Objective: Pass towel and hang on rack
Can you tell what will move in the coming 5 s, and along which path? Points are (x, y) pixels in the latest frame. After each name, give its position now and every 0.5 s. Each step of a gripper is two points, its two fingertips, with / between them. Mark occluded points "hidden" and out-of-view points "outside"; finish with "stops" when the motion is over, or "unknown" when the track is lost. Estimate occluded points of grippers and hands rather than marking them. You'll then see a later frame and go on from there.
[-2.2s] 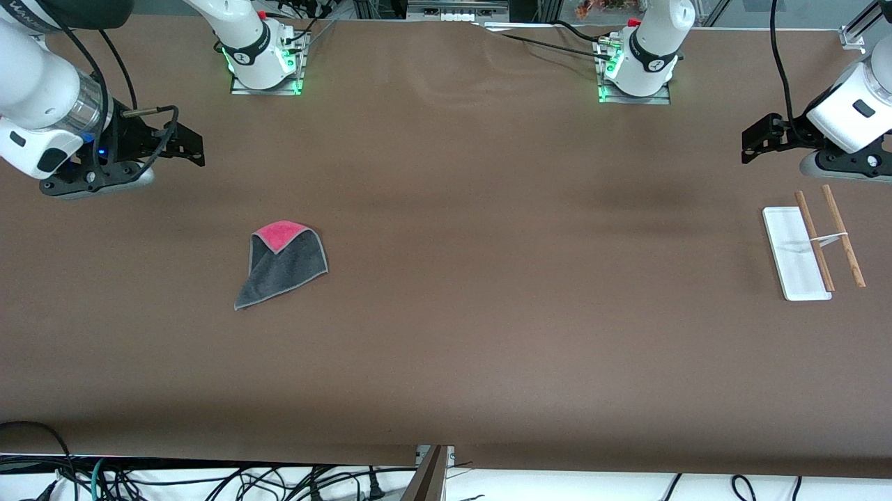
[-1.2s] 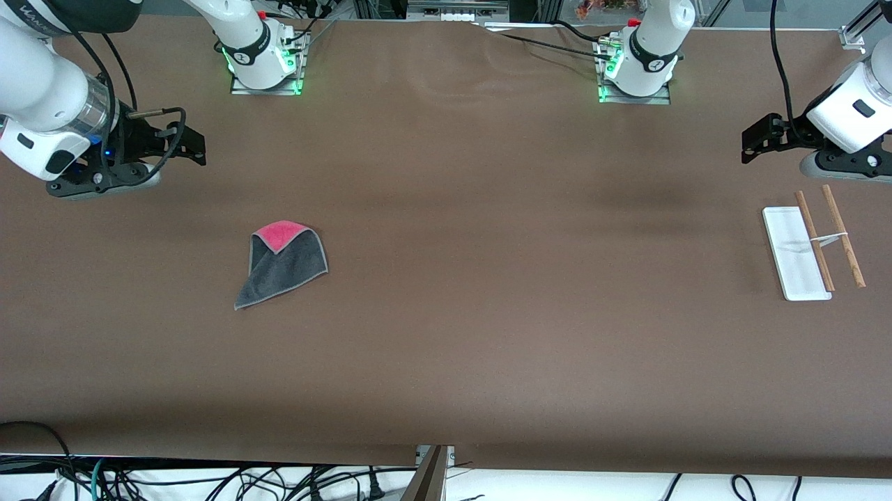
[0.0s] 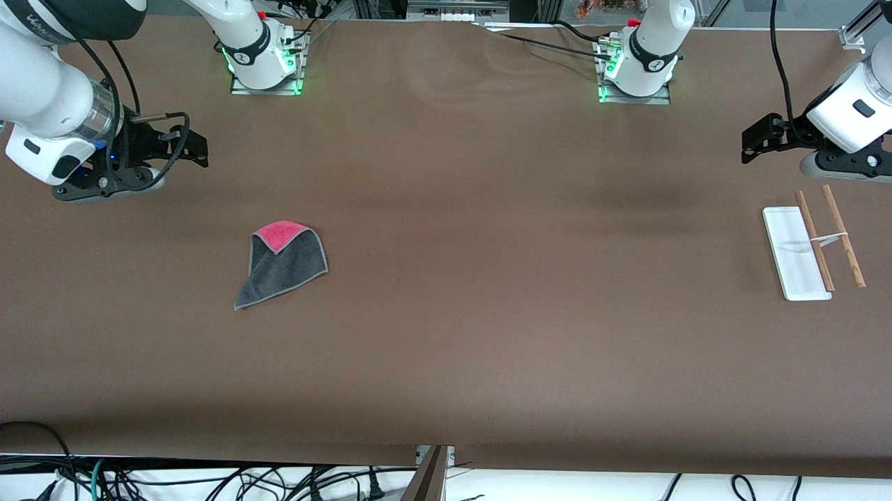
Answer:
grey and pink towel: (283, 263) (283, 263) (283, 263) (283, 263) (283, 263) (283, 263) (283, 263) (286, 259) (290, 255) (297, 248) (338, 224)
robot's right gripper: (152, 172)/(204, 163) (167, 184)/(215, 175) (214, 225)/(255, 218) (245, 249)/(281, 243) (264, 246)/(297, 240) (268, 245)/(296, 240) (278, 243)/(293, 241) (284, 238)/(286, 238) (285, 235)/(286, 234) (285, 233)/(286, 232) (306, 210)/(308, 209)

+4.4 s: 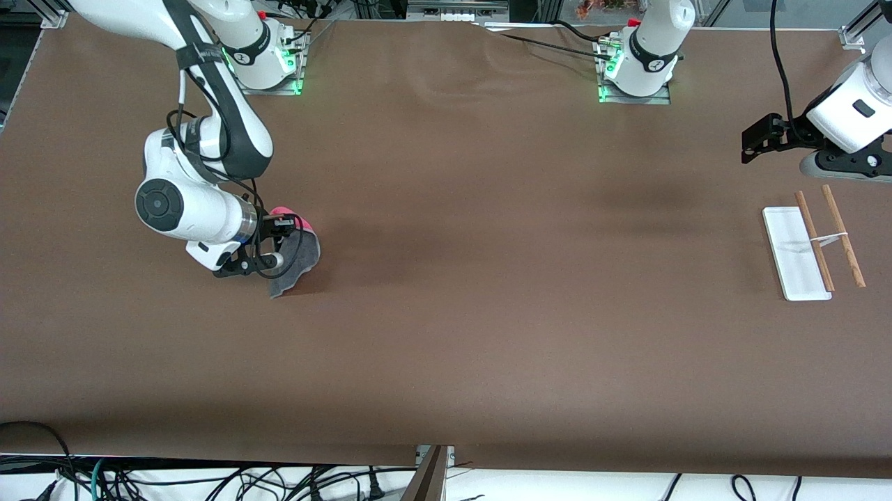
grey and pink towel: (293, 250) (333, 226) (389, 204) (467, 184) (539, 175) (555, 171) (555, 171) (555, 171) (557, 193) (561, 247) (583, 228)
robot's left gripper: (745, 158)/(802, 163) (745, 157)/(802, 163) (727, 138)/(779, 148) (700, 143)/(724, 179) (650, 173)/(651, 222) (601, 192)/(600, 239) (575, 192)/(575, 235) (561, 199)/(560, 215) (562, 207)/(562, 208) (563, 207)/(563, 208) (607, 214)/(607, 215)
robot's right gripper: (284, 233)/(285, 232) (302, 213)/(304, 212) (378, 177)/(380, 177) (463, 167)/(465, 167) (539, 158)/(541, 159) (557, 154)/(559, 155) (558, 154)/(559, 155) (558, 154)/(559, 155) (554, 153)/(562, 159) (533, 151)/(563, 175) (454, 171)/(496, 188)

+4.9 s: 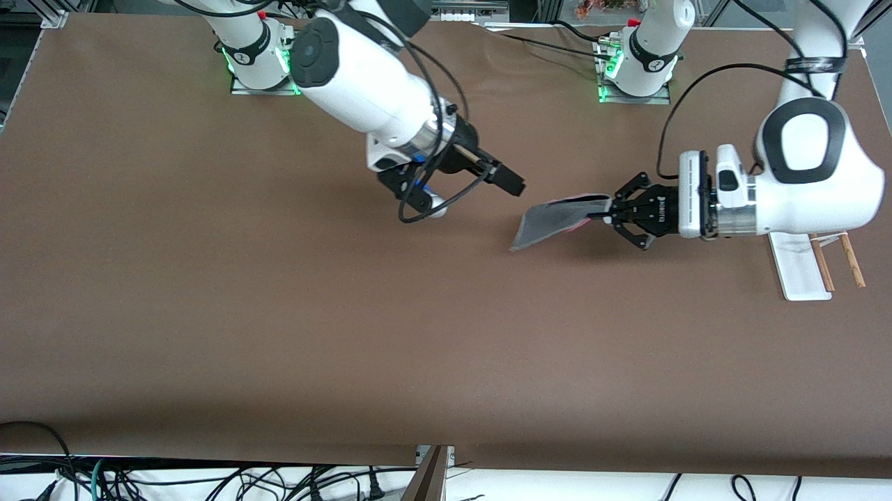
grey and pink towel: (557, 220) (666, 249) (727, 242) (789, 234) (823, 227) (824, 227) (824, 227) (822, 228) stops
robot's left gripper: (591, 214)/(591, 214) (689, 219)/(689, 220) (798, 226)/(798, 226) (888, 207)/(888, 207) outside outside (891, 215)/outside outside outside outside (880, 204)/outside
robot's right gripper: (481, 168)/(519, 190) (340, 174)/(388, 179) (168, 166)/(221, 160) (142, 154)/(198, 148) (143, 158)/(199, 152) (144, 164)/(200, 158) stops

